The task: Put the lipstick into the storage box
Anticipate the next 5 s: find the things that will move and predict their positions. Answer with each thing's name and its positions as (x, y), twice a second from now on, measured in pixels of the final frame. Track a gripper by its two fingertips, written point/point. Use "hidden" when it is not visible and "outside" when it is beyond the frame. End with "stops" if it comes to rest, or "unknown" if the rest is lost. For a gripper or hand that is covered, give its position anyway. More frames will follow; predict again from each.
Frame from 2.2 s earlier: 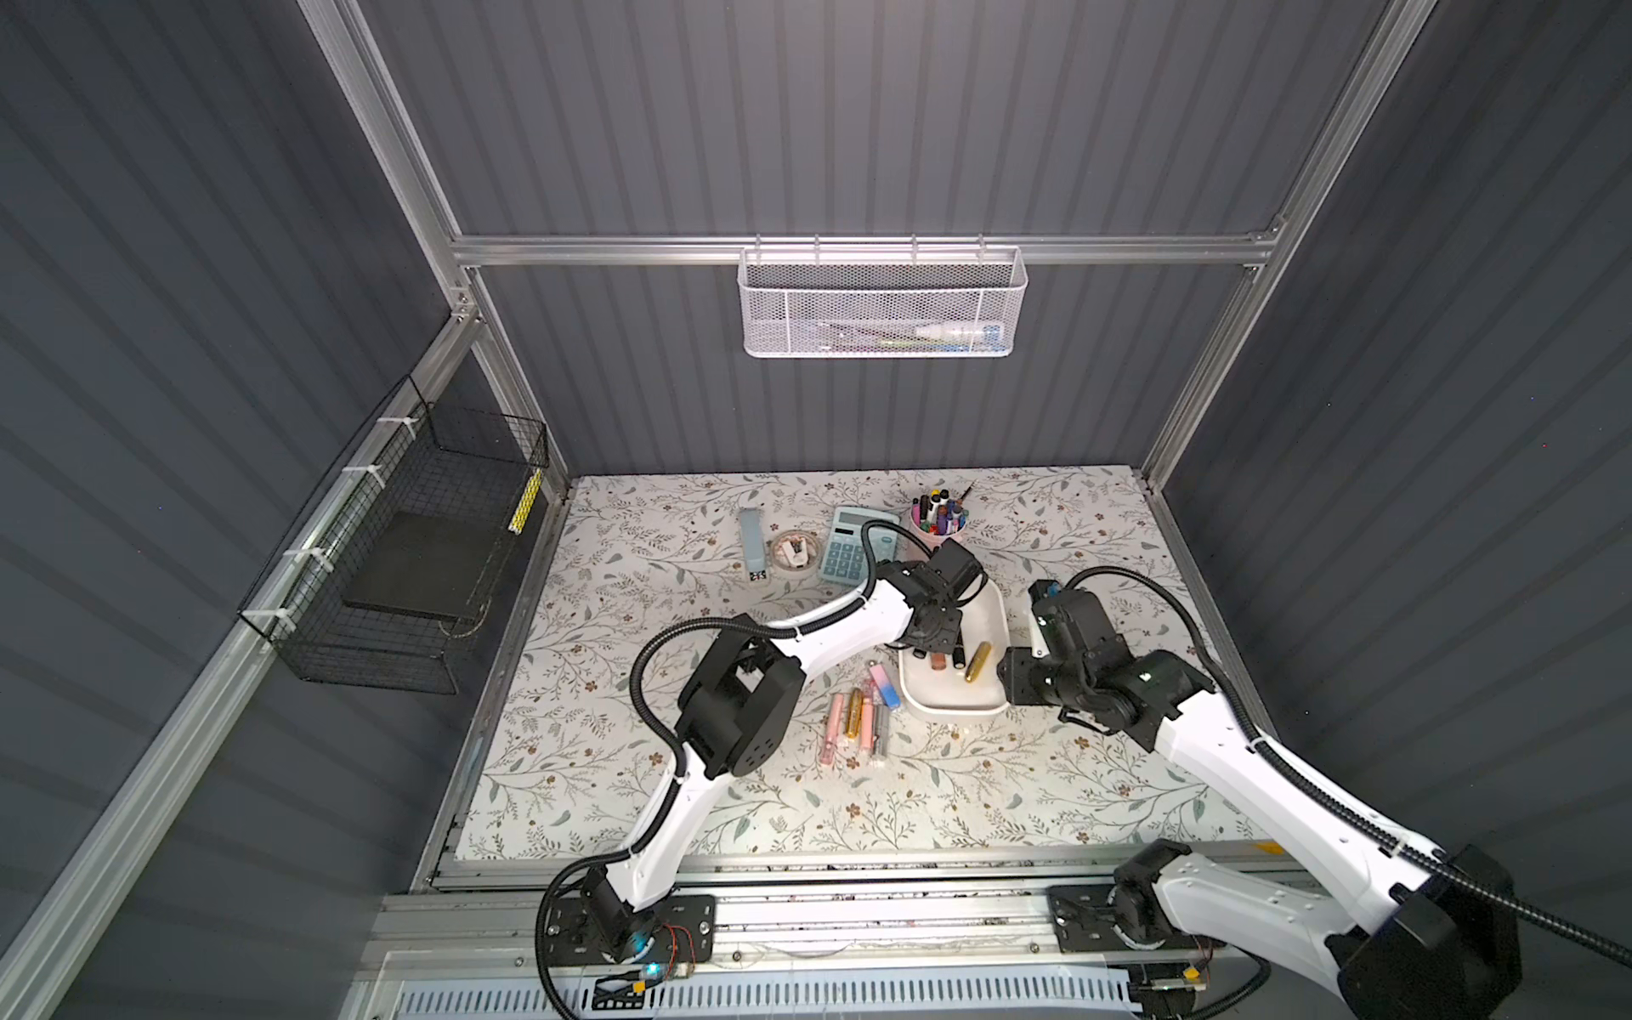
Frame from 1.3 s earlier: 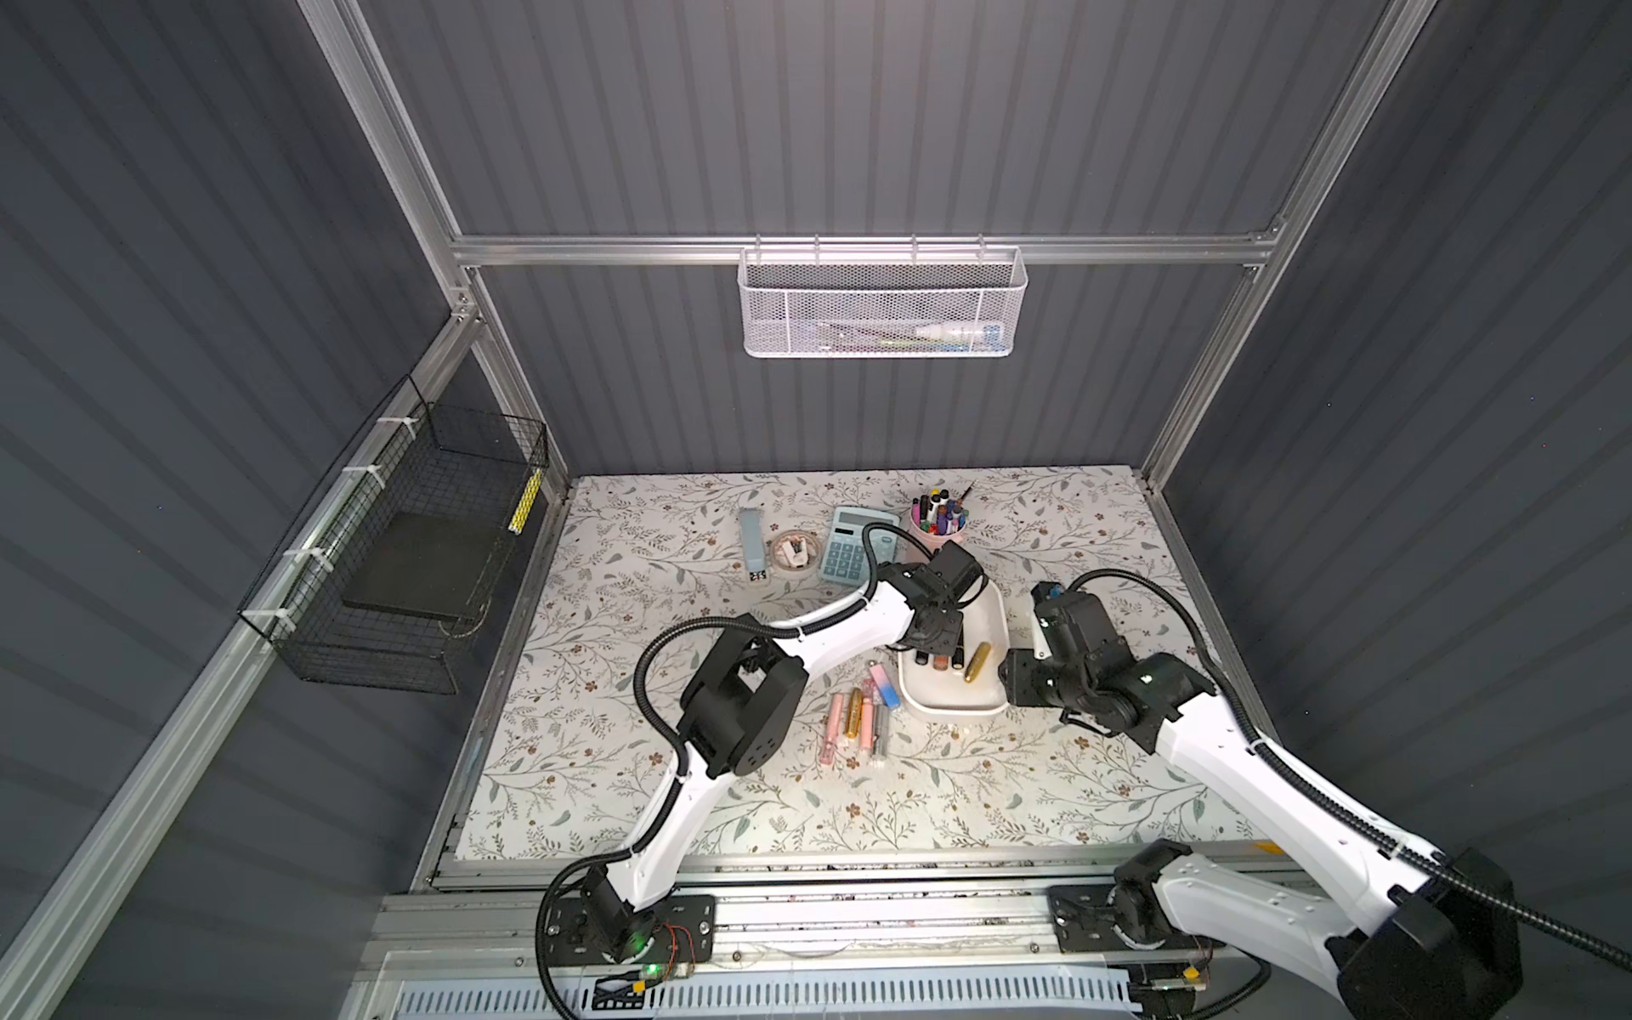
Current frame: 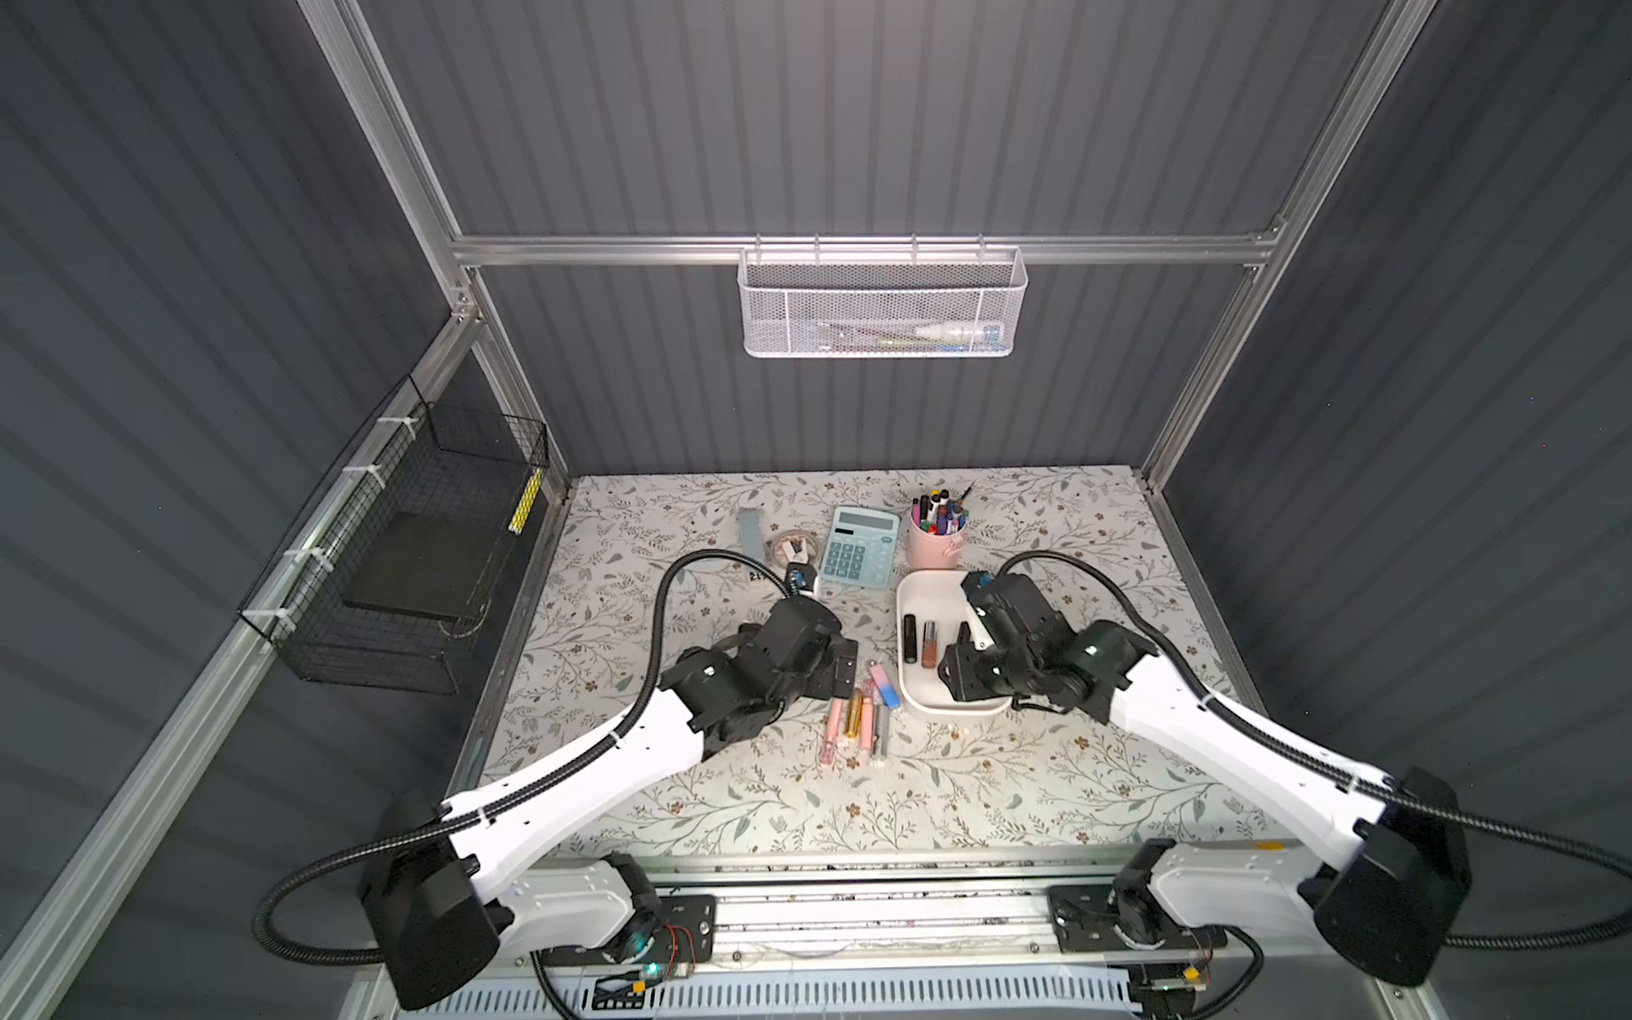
robot's left gripper: (780, 638)/(849, 650) (710, 664)/(784, 667) (704, 666)/(774, 662) (712, 676)/(777, 669) stops
robot's right gripper: (939, 672)/(969, 668) (861, 693)/(887, 686) (841, 709)/(867, 702) (840, 716)/(865, 709) (835, 721)/(858, 714) (838, 720)/(860, 713) (843, 719)/(864, 713) (846, 720)/(861, 716) (848, 715)/(862, 711) (844, 691)/(859, 687) (885, 642)/(900, 640)

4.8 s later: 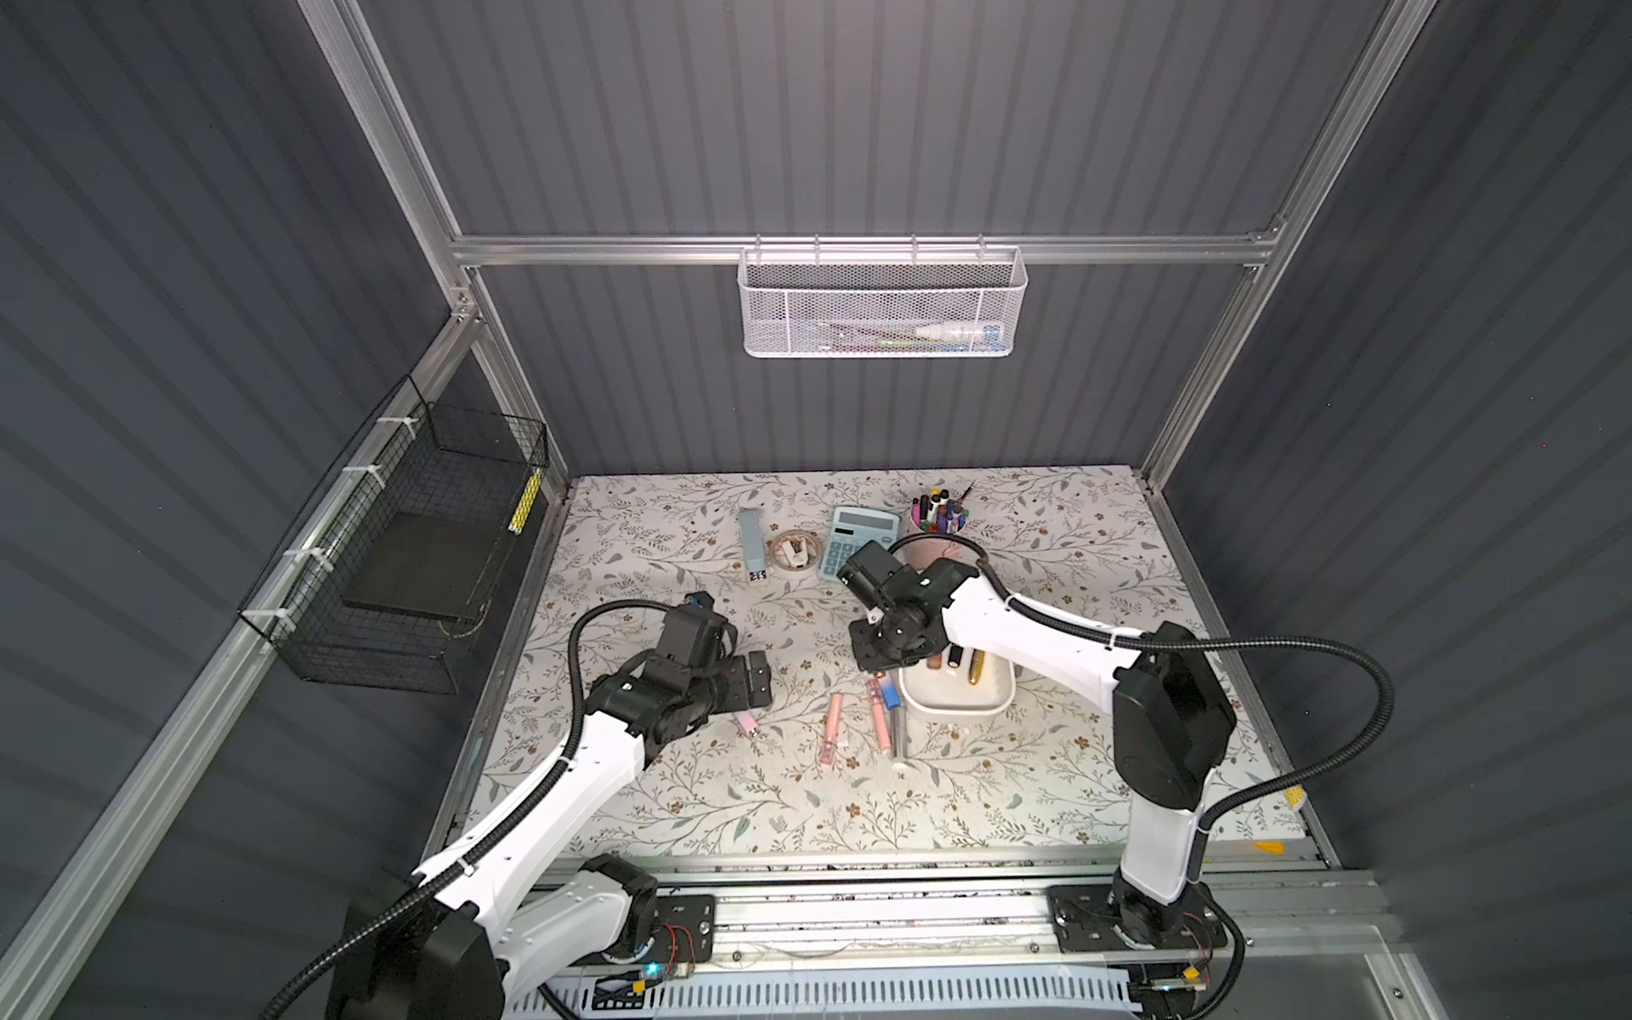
pink lip gloss tube: (880, 717) (880, 717) (880, 717) (880, 717) (880, 717) (880, 717) (880, 717) (874, 719) (864, 722) (854, 725) (847, 727)
robot's right gripper: (865, 660)/(880, 657) (919, 629)/(935, 628) (919, 640)/(934, 640) (920, 640)/(934, 640) (920, 635)/(936, 635) (903, 653)/(925, 650) (896, 729)/(919, 724) (890, 739)/(911, 735) (892, 744)/(910, 740) (888, 737)/(903, 734) (881, 698)/(896, 695)

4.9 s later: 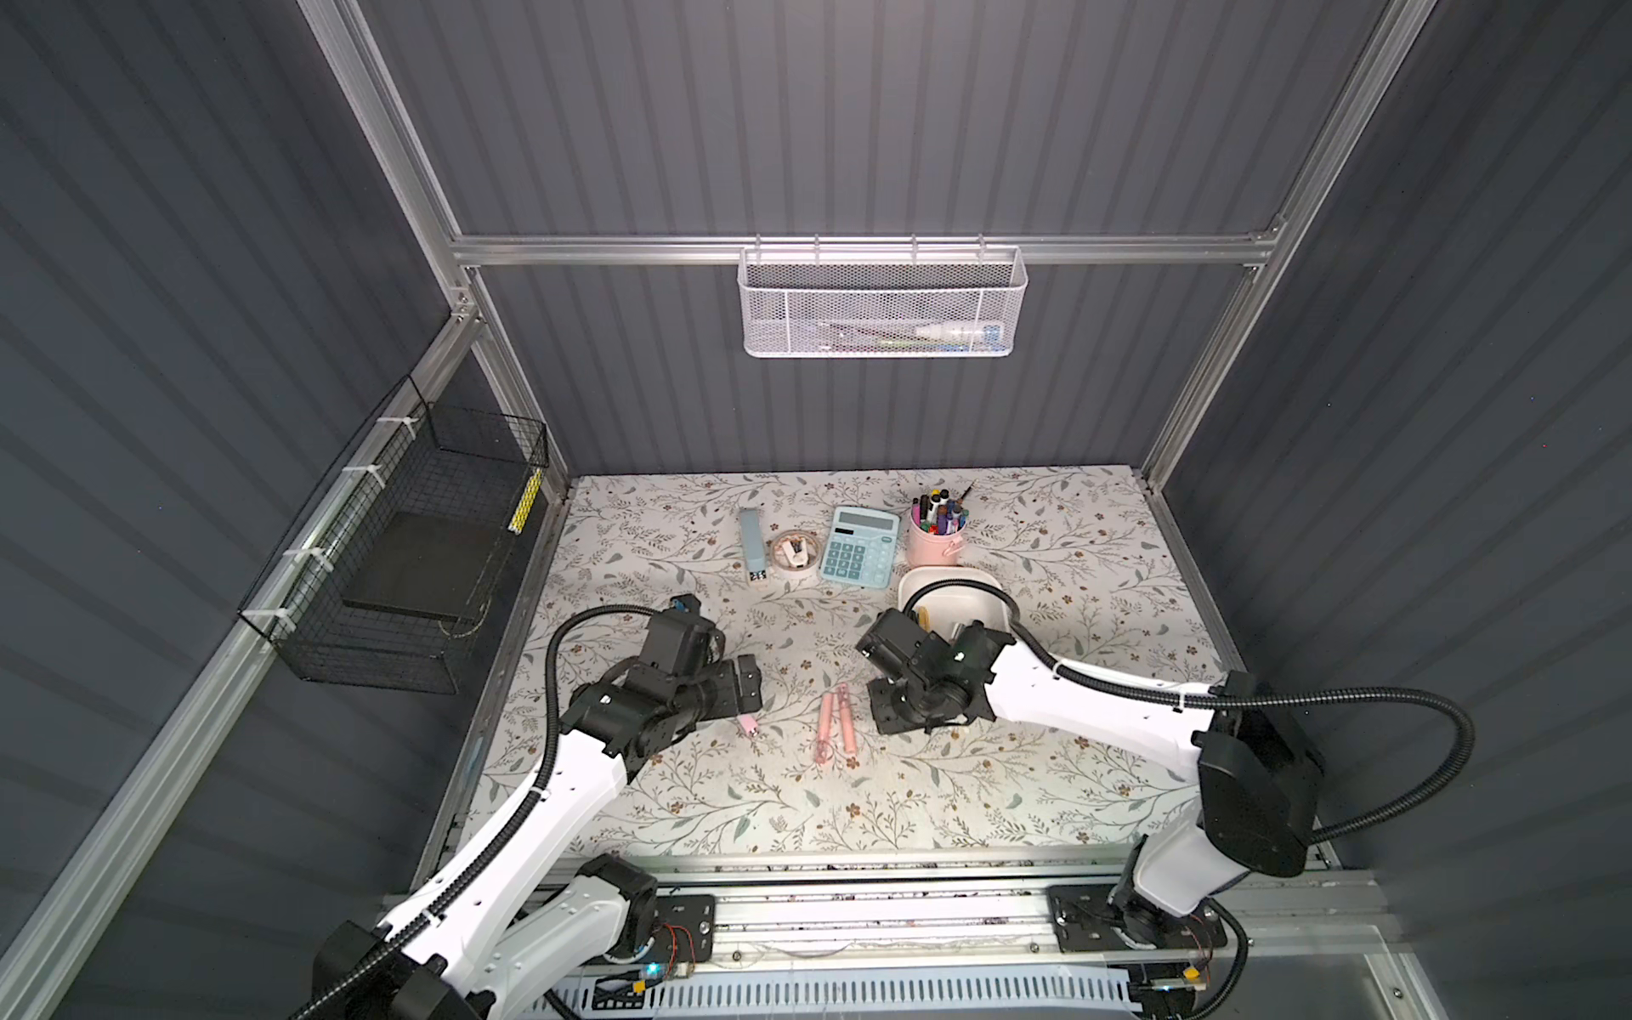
robot's right gripper: (881, 713)/(896, 710) (915, 652)/(931, 651) (926, 634)/(940, 634) (933, 633)/(946, 634) (927, 637)/(948, 638) (922, 611)/(946, 610) (867, 697)/(888, 691) (854, 699)/(876, 692) (879, 685)/(901, 681) stops

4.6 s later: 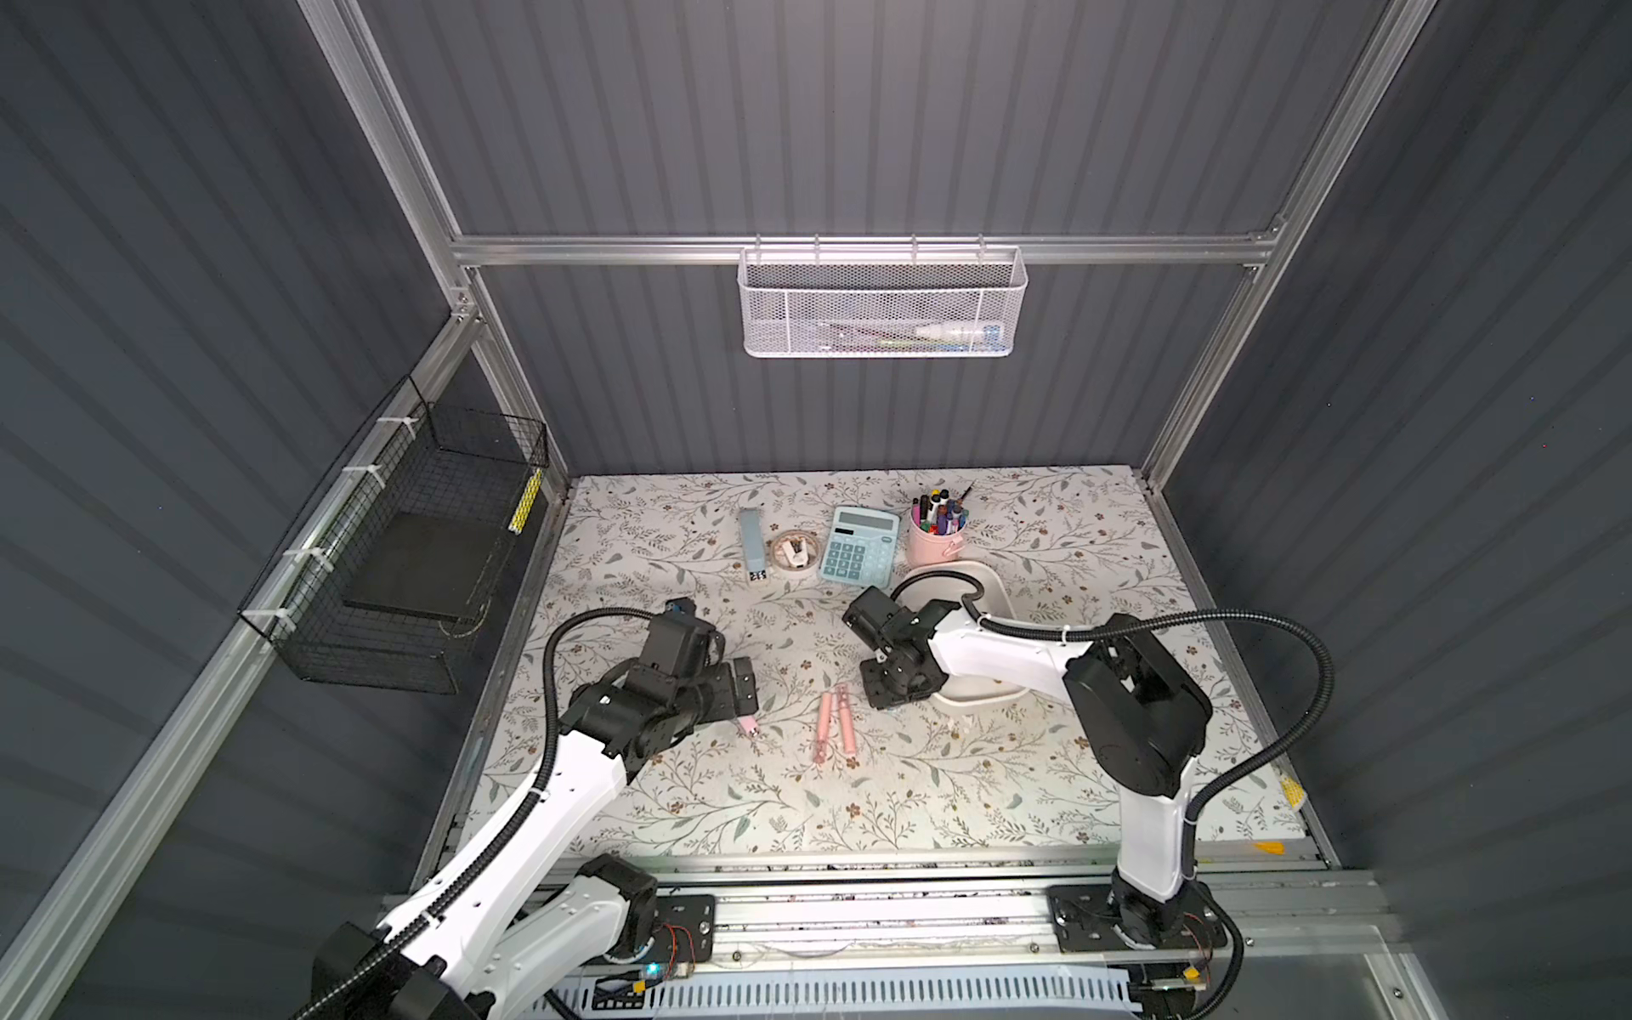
robot's right gripper: (877, 696)/(897, 692) (879, 693)/(893, 689) (878, 658)/(893, 655) (935, 611)/(950, 611) (947, 623)/(961, 624) (948, 615)/(962, 616) (945, 614)/(961, 615) (932, 607)/(950, 607) (887, 696)/(906, 691) (844, 735)/(862, 728) (836, 732)/(854, 725)

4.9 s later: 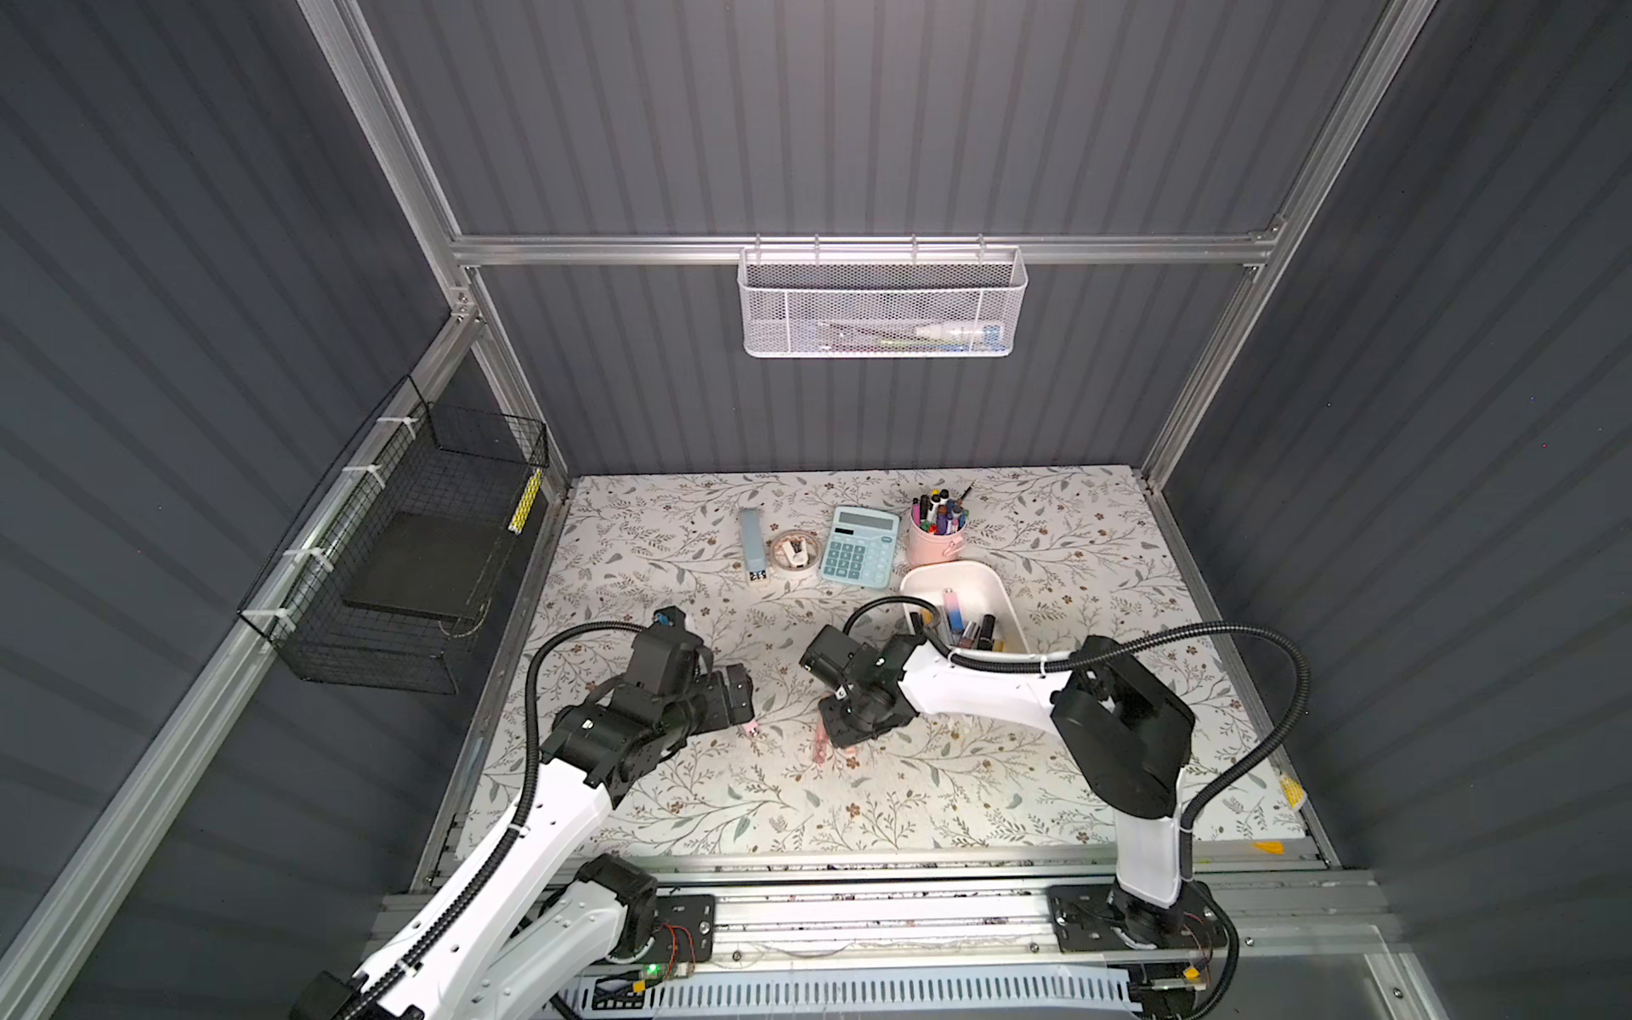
pink lip gloss tube: (847, 727) (847, 726) (847, 724) hidden (923, 632) (934, 636) (936, 637) (928, 637) stops
pink lip gloss tube: (824, 727) (822, 727) (821, 727) (817, 727) (810, 727) (796, 725) (782, 723) (773, 722) stops
robot's left gripper: (684, 698)/(749, 684) (685, 700)/(750, 686) (685, 699)/(751, 685) (686, 699)/(751, 685) (689, 696)/(753, 682) (693, 695)/(757, 682) (697, 698)/(760, 684) (700, 697)/(763, 684) (700, 700)/(763, 687) (700, 700)/(763, 687) (724, 698)/(773, 690)
robot's right gripper: (836, 732)/(854, 726) (839, 729)/(854, 724) (841, 729)/(854, 724) (847, 713)/(860, 709) (903, 641)/(917, 638) (945, 612)/(958, 612) (940, 639)/(952, 639) (930, 635)/(942, 635) (926, 637)/(939, 637) (926, 631)/(942, 631) (945, 622)/(976, 621)

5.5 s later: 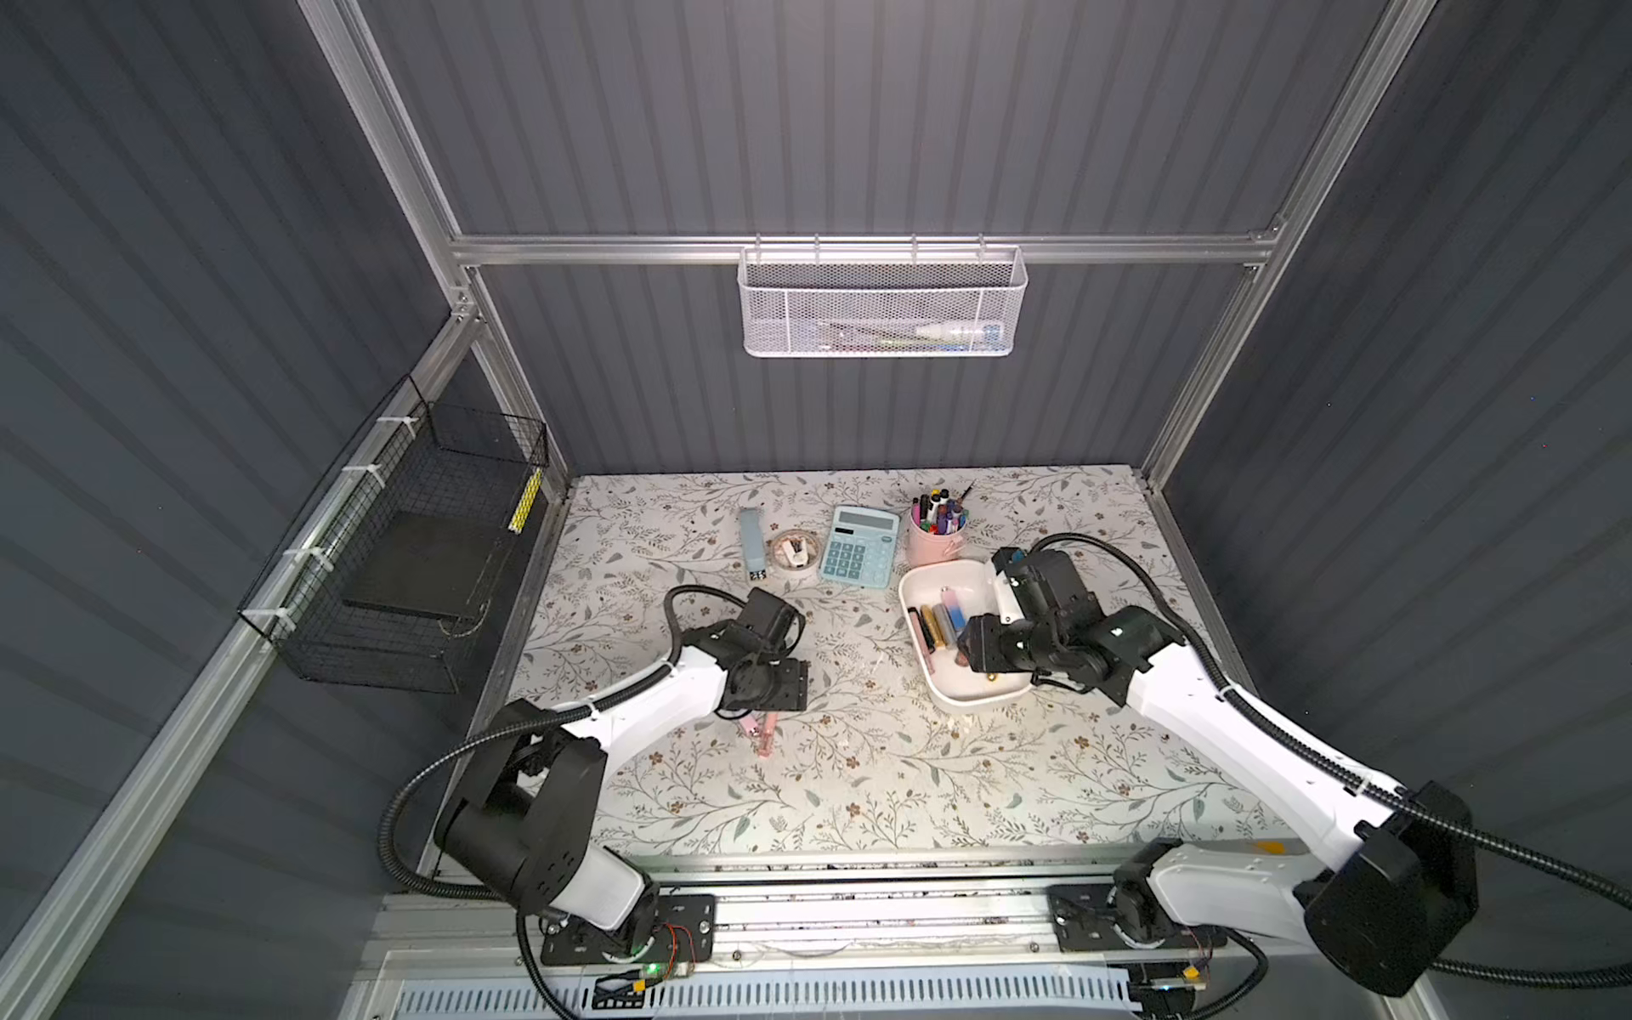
pink lip gloss tube: (768, 722) (768, 722) (768, 722) (781, 722) (807, 725) hidden hidden (836, 727) (852, 684) (885, 643) (933, 620)
robot's left gripper: (759, 693)/(803, 693) (756, 701)/(797, 704) (753, 719)/(792, 722) (776, 715)/(790, 716) (809, 672)/(818, 673) (813, 715)/(838, 720) (822, 731)/(846, 736) (837, 722)/(845, 724) (840, 707)/(849, 709) (893, 618)/(903, 621) (936, 611)/(945, 613)
robot's right gripper: (958, 644)/(989, 643) (960, 651)/(990, 650) (960, 650)/(991, 649) (962, 650)/(992, 649) (973, 669)/(1004, 668) (979, 672)/(1010, 671) (984, 675)/(1015, 674) (987, 675)/(1019, 674) (988, 674)/(1020, 674) (994, 669)/(1026, 669) (1003, 665)/(1036, 665)

